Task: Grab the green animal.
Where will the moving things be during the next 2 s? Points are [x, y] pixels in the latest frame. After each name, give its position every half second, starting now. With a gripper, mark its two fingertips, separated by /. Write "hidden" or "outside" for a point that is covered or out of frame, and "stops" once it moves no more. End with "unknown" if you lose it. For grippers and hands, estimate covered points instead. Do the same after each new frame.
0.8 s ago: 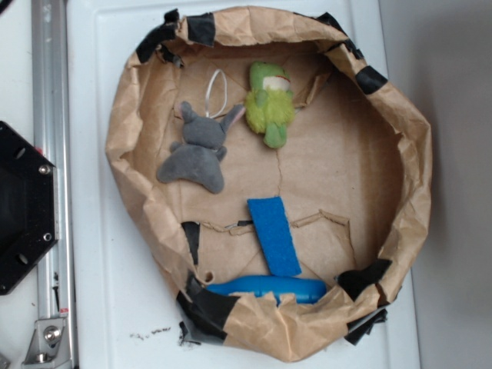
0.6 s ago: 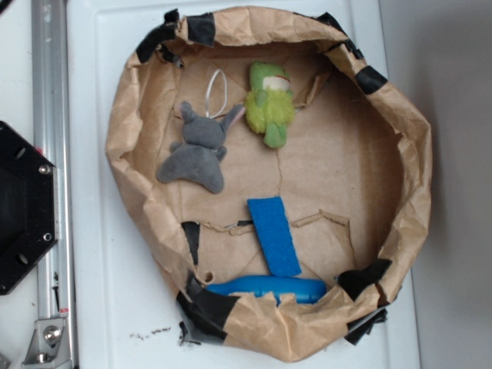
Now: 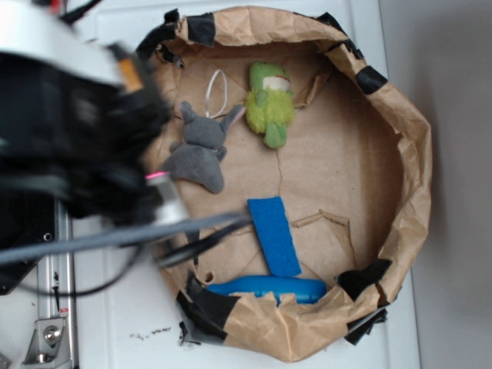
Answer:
black robot gripper: [168, 201]/[123, 77] [297, 164]/[211, 79] [303, 158]/[219, 80] [308, 152]/[228, 81] [314, 146]/[237, 81]

